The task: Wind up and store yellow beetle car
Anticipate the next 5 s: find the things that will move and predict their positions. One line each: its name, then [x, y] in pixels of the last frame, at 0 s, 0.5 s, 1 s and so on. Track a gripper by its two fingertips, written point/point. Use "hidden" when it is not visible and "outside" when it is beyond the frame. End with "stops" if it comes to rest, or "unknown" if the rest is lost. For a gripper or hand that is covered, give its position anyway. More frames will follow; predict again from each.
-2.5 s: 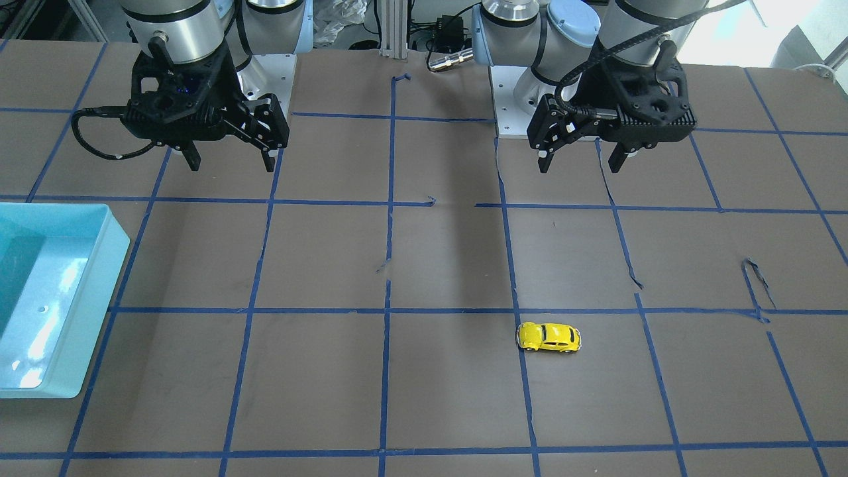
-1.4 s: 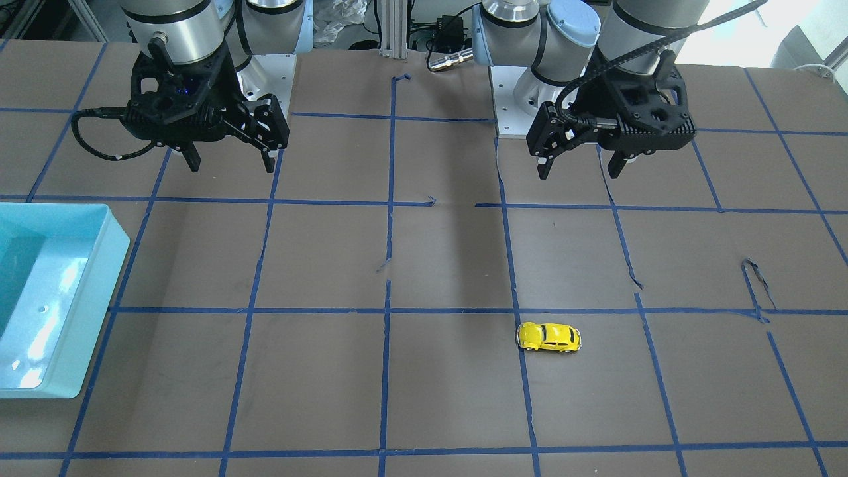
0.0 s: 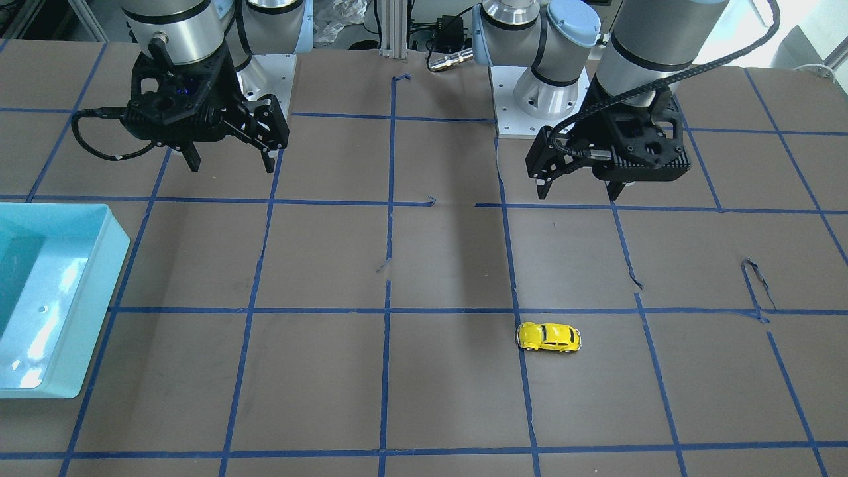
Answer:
robot's left gripper: [606, 196]/[542, 195] [605, 216]/[541, 208] [601, 262]/[543, 238] [587, 316]/[545, 277] [570, 343]/[548, 297] [565, 361]/[553, 314] [558, 358]/[551, 312] [555, 355]/[549, 313] [554, 355]/[547, 313] [555, 355]/[549, 316] [558, 352]/[553, 319]

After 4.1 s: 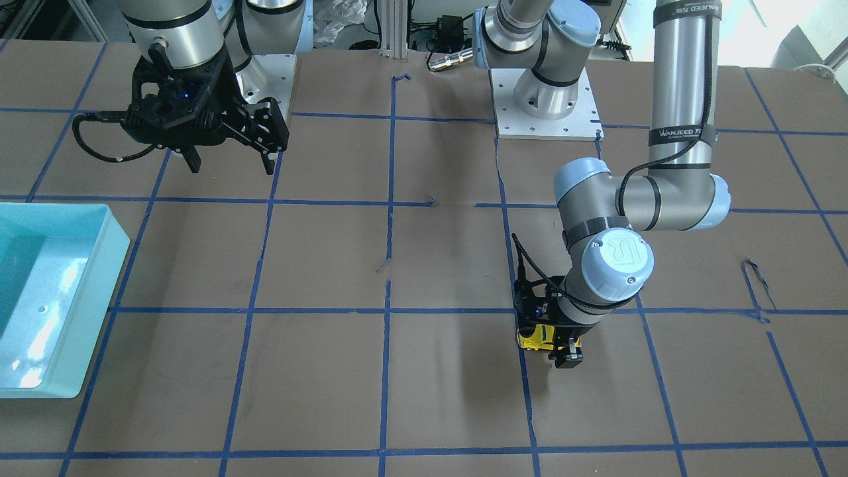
yellow toy beetle car: [549, 338] [550, 338] [550, 338] [558, 337] [583, 335] [597, 334] [611, 332] [556, 330] [418, 329] [314, 332] [210, 335]
robot's left gripper: [554, 355]/[547, 314] [556, 354]/[550, 316] [558, 349]/[553, 322] [562, 347]/[559, 325] [595, 347]/[591, 325] [626, 346]/[622, 324] [637, 341]/[632, 318] [639, 350]/[628, 306] [631, 349]/[618, 307] [598, 327]/[579, 285] [590, 295]/[557, 257]

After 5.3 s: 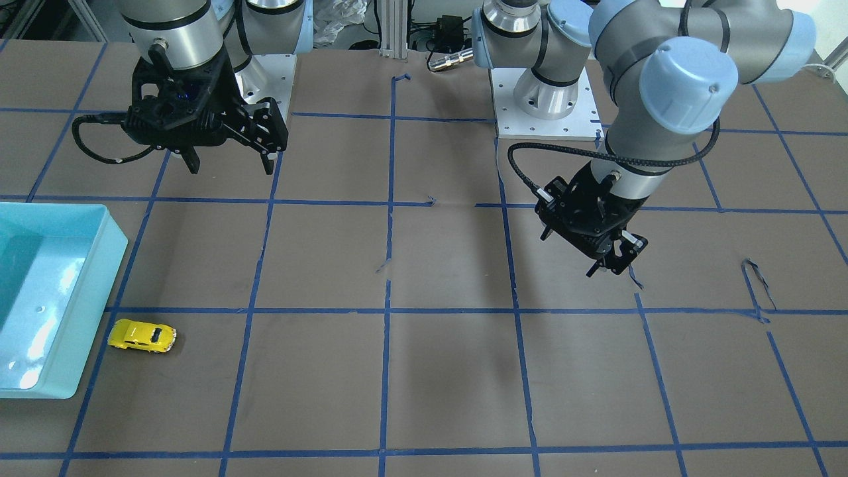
yellow toy beetle car: [142, 337] [142, 337] [142, 337] [142, 337] [142, 337] [142, 337] [142, 337] [142, 337] [142, 337] [142, 337] [113, 328]
robot's left gripper: [589, 270]/[546, 237] [591, 226]/[534, 208] [599, 175]/[534, 168] [597, 155]/[531, 150] [594, 152]/[528, 148] stops
robot's right gripper: [266, 170]/[199, 169] [248, 170]/[177, 166] [220, 185]/[146, 178] [212, 208]/[137, 205] [176, 235]/[102, 252] [133, 248]/[72, 281] [121, 273]/[77, 317] [131, 313]/[101, 361] [159, 318]/[139, 363] [150, 316]/[136, 352] [149, 317]/[141, 341]

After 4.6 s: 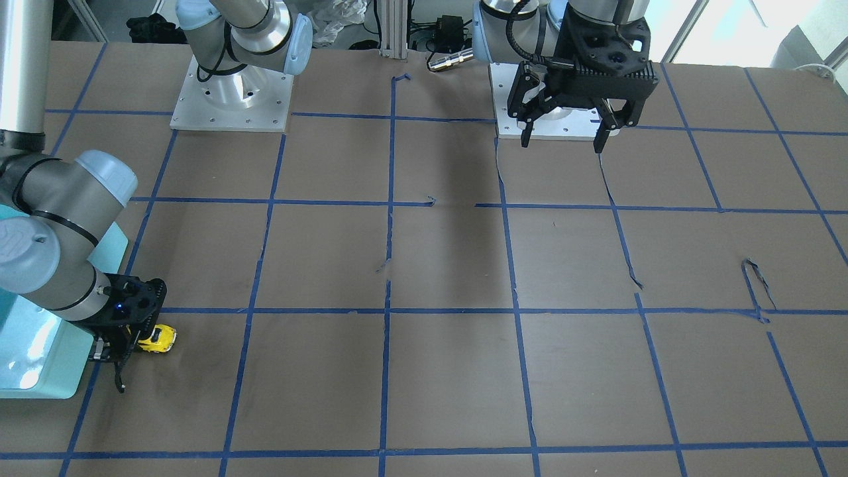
yellow toy beetle car: [142, 337] [102, 324] [61, 312] [30, 301] [22, 290] [29, 288] [41, 292] stops
robot's right gripper: [148, 318]/[137, 347] [144, 315]/[135, 339] [97, 303]/[87, 330] [6, 278]/outside [5, 270]/outside [38, 276]/[30, 298] [44, 278]/[37, 300] [36, 265]/[19, 309] [1, 242]/outside [11, 189]/outside [118, 163]/[47, 202]

